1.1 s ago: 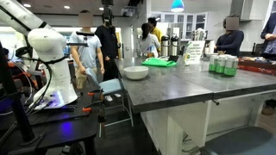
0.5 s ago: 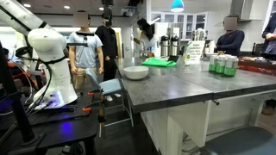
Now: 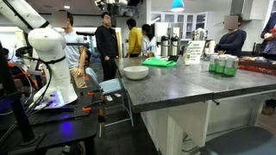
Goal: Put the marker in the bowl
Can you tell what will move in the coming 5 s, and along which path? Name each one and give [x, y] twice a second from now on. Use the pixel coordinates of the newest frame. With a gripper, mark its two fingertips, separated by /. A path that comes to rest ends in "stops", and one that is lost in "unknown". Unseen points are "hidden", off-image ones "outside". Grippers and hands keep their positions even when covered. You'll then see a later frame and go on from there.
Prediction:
marker with black cap: hidden hidden hidden hidden hidden hidden hidden [134, 63] [137, 57] [138, 59] [135, 61]
gripper: [114, 34]/[114, 33] [129, 47]/[127, 46] [134, 58]/[132, 57] [134, 63]/[132, 62] [133, 68]/[132, 67] [135, 70]/[134, 69] [136, 70]/[136, 70] [134, 63]/[134, 63] [142, 56]/[141, 56] [143, 58]/[141, 58] [140, 60]/[138, 60]

